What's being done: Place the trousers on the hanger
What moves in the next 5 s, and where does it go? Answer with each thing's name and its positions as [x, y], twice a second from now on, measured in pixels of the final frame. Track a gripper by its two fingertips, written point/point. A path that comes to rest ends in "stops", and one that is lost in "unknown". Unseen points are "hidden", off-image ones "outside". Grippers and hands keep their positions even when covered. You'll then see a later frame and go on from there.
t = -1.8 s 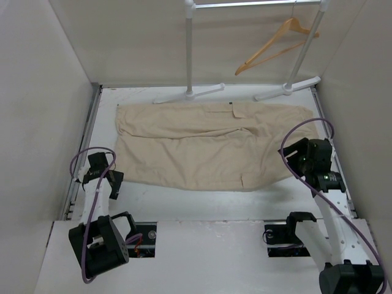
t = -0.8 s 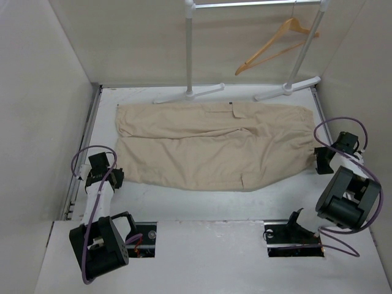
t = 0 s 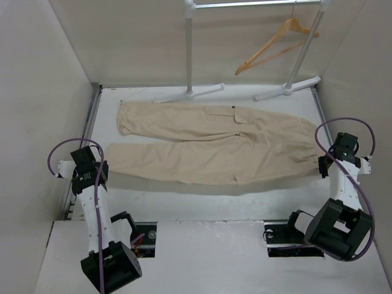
beige trousers: [217, 146] [217, 143] [214, 135] [218, 132] [222, 129] [222, 129] [214, 131] [208, 133] [205, 136] [201, 151] [197, 157]
robot's left gripper: [104, 170]/[104, 169] [97, 157]/[97, 156] [107, 111]/[108, 109] [119, 101]/[121, 99] [113, 129]/[120, 117] [131, 136]/[135, 126] [122, 136]/[122, 135] [118, 141]/[118, 140] [114, 145]/[115, 144] [100, 166]/[102, 161] [117, 144]/[124, 132]
robot's right gripper: [322, 169]/[322, 169] [328, 159]/[328, 159] [322, 130]/[322, 130] [318, 113]/[318, 113] [304, 106]/[313, 119] [290, 108]/[300, 120] [316, 129]/[323, 144] [302, 134]/[306, 147] [304, 142]/[304, 142] [302, 164]/[303, 167] [296, 159]/[301, 176]

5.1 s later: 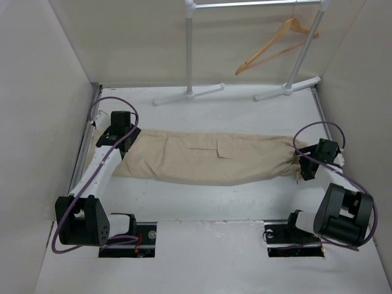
beige trousers: [196, 157] [192, 155] [229, 153] [235, 156] [213, 157] [192, 158] [190, 158] [181, 162] stops
robot's left gripper: [125, 143]/[133, 132] [129, 151]/[136, 140] [169, 139]/[180, 132] [135, 136]/[144, 126] [112, 144]/[119, 131] [134, 146]/[142, 136] [150, 142]/[158, 136] [137, 149]/[146, 140] [183, 139]/[186, 137] [189, 170]/[192, 168] [184, 157]/[190, 154]
robot's right gripper: [296, 155]/[301, 171] [297, 157]/[298, 158] [346, 117]/[346, 119] [265, 95]/[266, 96] [157, 122]/[164, 123] [201, 117]/[204, 117] [224, 169]/[225, 169] [229, 177]/[232, 178] [219, 129]/[219, 129] [216, 138]/[216, 138] [228, 89]/[235, 95]

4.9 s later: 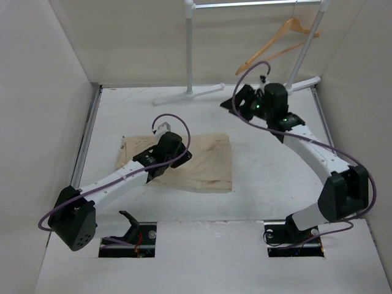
wooden hanger: [279, 45] [279, 45] [279, 45] [281, 42] [279, 40] [270, 49] [252, 91] [238, 126] [236, 137] [233, 148] [231, 155]
robot's left gripper: [185, 157]/[190, 154] [179, 155]/[186, 152] [177, 154]/[184, 151] [178, 155]/[185, 151] [176, 154]/[183, 150] [177, 136]/[185, 131] [191, 108]/[203, 102] [224, 117]/[239, 115] [231, 121]/[234, 121] [227, 136]/[230, 136] [220, 149]/[223, 148]
robot's right gripper: [222, 104]/[230, 110] [258, 45]/[268, 56] [258, 45]/[266, 55] [254, 51]/[257, 55] [254, 46]/[256, 49] [243, 64]/[245, 66] [228, 110]/[231, 112] [221, 146]/[223, 147] [221, 152]/[224, 153] [234, 156]/[240, 157] [233, 157]/[237, 158]

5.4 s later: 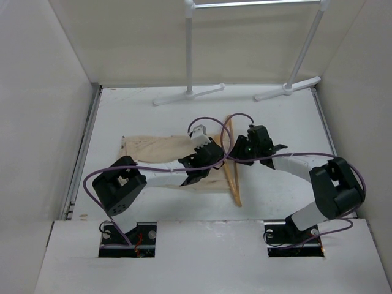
beige trousers: [181, 162] [181, 162] [175, 162] [165, 160] [169, 159] [183, 157] [193, 157] [195, 157] [199, 141] [222, 114] [219, 126]
wooden hanger: [229, 160] [227, 160] [219, 158] [207, 157] [206, 158] [197, 159] [189, 160] [190, 162] [199, 141] [211, 108] [219, 117]
robot's left gripper: [220, 150]/[222, 149] [218, 150]/[221, 149] [209, 151]/[211, 150] [198, 150]/[200, 148] [198, 150]/[200, 149] [186, 150]/[189, 149] [179, 151]/[181, 150] [186, 152]/[189, 151] [189, 138]/[192, 138] [206, 87]/[210, 87] [221, 98]/[225, 98]
robot's right gripper: [227, 157]/[235, 161] [223, 161]/[226, 163] [233, 148]/[233, 148] [217, 154]/[227, 159] [215, 162]/[215, 162] [235, 148]/[235, 148] [245, 153]/[245, 153] [244, 156]/[245, 156] [243, 153]/[253, 160] [249, 120]/[260, 122] [214, 124]/[225, 123]

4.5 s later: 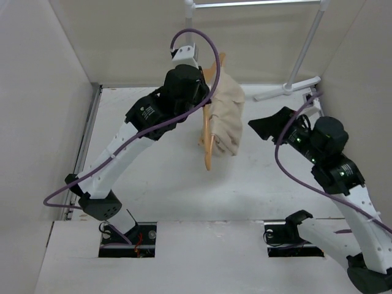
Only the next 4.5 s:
beige trousers: [222, 113] [219, 125] [226, 123] [238, 116] [252, 106] [269, 77] [268, 75] [271, 78] [270, 73] [270, 73]
wooden hanger: [210, 107] [218, 116] [224, 116] [235, 102] [253, 78] [275, 44] [275, 47] [278, 47] [271, 43] [271, 43]
robot's left gripper: [205, 89]/[208, 89] [221, 97]/[225, 97] [222, 96]/[226, 96] [204, 89]/[232, 87] [155, 98]/[179, 88] [154, 133]/[175, 122] [152, 134]/[172, 123] [150, 138]/[170, 126] [147, 137]/[166, 125] [165, 155]/[186, 147]
robot's right gripper: [249, 121]/[260, 123] [216, 122]/[227, 121] [207, 139]/[210, 139] [215, 125]/[218, 127] [232, 88]/[235, 91] [248, 50]/[250, 54] [252, 52]/[254, 56] [254, 49]/[259, 60] [264, 55]/[272, 70] [273, 127]/[284, 141]

